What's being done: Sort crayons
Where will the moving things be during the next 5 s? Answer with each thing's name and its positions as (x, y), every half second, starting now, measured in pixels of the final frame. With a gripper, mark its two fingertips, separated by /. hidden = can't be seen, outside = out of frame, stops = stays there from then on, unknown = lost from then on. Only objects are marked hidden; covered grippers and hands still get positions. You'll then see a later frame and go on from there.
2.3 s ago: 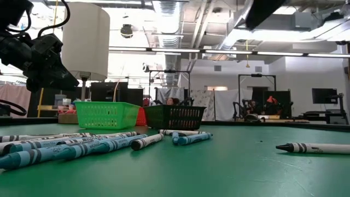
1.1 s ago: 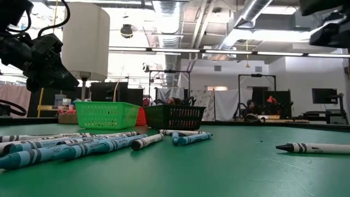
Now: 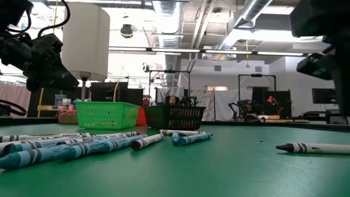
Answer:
yellow-green crayon: hidden hidden hidden hidden (347, 143) (325, 134) (219, 74) (151, 37) (127, 57) (107, 71) (111, 78)
robot's right gripper: outside/(349, 111) outside outside outside outside (321, 131)/(320, 131) (204, 68)/(204, 68) (150, 32)/(150, 33) (125, 52)/(125, 52) (110, 70)/(110, 70) (116, 76)/(117, 76)

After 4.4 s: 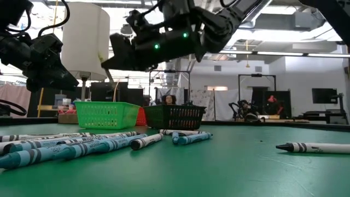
yellow-green crayon: (107, 70) (110, 77) (114, 85) (117, 90) hidden hidden hidden hidden hidden hidden hidden
robot's right gripper: (108, 66)/(108, 66) (116, 76)/(116, 76) (118, 78)/(118, 78) (116, 84)/(116, 84) (118, 90)/(121, 90) (115, 67)/(118, 68) (143, 37)/(145, 39) (216, 23)/(214, 29) (318, 54)/(309, 61) (308, 92)/(301, 94) (301, 92)/(295, 94)

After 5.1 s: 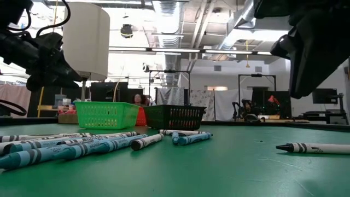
black crayon with pale wrapper: (316, 148) (316, 148) (316, 148) (316, 148) (316, 148) (316, 148) (316, 148) (316, 148) (317, 149) (313, 147) (262, 121)
robot's left gripper: (79, 84)/(83, 79) (92, 45)/(90, 36) (88, 45)/(84, 36) (89, 46)/(86, 38) (85, 48)/(81, 40) (85, 54)/(82, 47) (85, 55)/(83, 48) (85, 58)/(83, 52) stops
robot's right gripper: (300, 92)/(294, 94) (295, 92)/(289, 94) (283, 91)/(279, 93) (281, 90)/(277, 92) (277, 88)/(273, 90) (279, 84)/(275, 86) (290, 86)/(279, 92) (332, 154)/(307, 150) (320, 152)/(305, 148) (299, 148)/(298, 148) (244, 122)/(244, 122)

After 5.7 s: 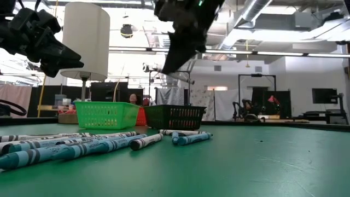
black crayon with pale wrapper: (172, 74) (171, 88) (171, 99) hidden hidden hidden hidden hidden hidden hidden hidden
robot's right gripper: (166, 74)/(166, 74) (164, 84)/(164, 84) (168, 98)/(168, 98) (169, 102)/(169, 102) (167, 116)/(167, 117) (158, 107)/(163, 107) (200, 63)/(198, 69) (347, 13)/(312, 32) outside/(348, 119) outside outside

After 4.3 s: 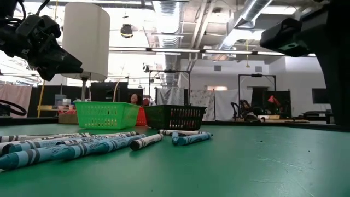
yellow-green crayon: hidden hidden hidden (288, 115) (218, 103) (130, 62) (104, 45) (107, 54) (114, 86) (120, 97) (119, 101)
robot's right gripper: outside/(349, 123) outside outside (303, 125)/(302, 125) (195, 101)/(195, 101) (109, 49)/(109, 49) (103, 19)/(103, 19) (106, 44)/(106, 44) (113, 75)/(113, 75) (120, 90)/(120, 90) (118, 95)/(118, 95)

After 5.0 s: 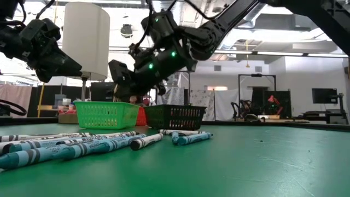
robot's left gripper: (82, 73)/(82, 68) (82, 73)/(82, 68) (82, 73)/(82, 68) (82, 73)/(82, 68) (82, 73)/(82, 68) (82, 73)/(82, 67) (82, 72)/(82, 67) (84, 67)/(84, 61) (86, 61)/(85, 54) stops
robot's right gripper: (118, 95)/(118, 95) (117, 98)/(117, 98) (115, 99)/(120, 100) (106, 80)/(111, 81) (108, 71)/(112, 72) (138, 23)/(140, 28) (214, 73)/(215, 74) (186, 90)/(187, 90) (182, 100)/(183, 101) (186, 120)/(188, 120) (182, 122)/(184, 123)

